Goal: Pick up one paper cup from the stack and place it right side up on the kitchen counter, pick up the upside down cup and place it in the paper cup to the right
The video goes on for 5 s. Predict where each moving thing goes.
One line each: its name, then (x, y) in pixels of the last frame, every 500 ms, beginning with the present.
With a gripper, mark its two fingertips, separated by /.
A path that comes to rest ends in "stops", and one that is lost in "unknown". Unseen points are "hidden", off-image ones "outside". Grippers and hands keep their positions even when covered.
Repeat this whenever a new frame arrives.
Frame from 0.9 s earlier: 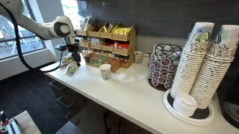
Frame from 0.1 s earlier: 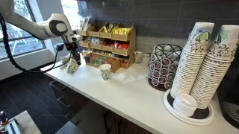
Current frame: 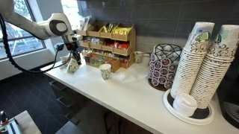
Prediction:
patterned paper cup: (73, 65) (81, 63) (88, 61) (93, 60) (100, 58) (101, 58) (100, 57) (101, 57) (104, 58) (105, 61) (105, 65)
gripper: (80, 64)/(80, 64) (89, 61)/(89, 61) (92, 59)/(92, 59) (99, 57)/(99, 57) (103, 57)/(103, 56) (103, 56)/(103, 56) (102, 55)/(102, 55) (102, 54)/(103, 54) (105, 56)/(105, 56) (107, 59)/(107, 58) (107, 62)/(109, 59)

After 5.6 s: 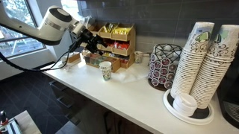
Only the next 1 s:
gripper: (103, 54)/(107, 47) (100, 50)/(102, 44) (95, 51)/(94, 46)

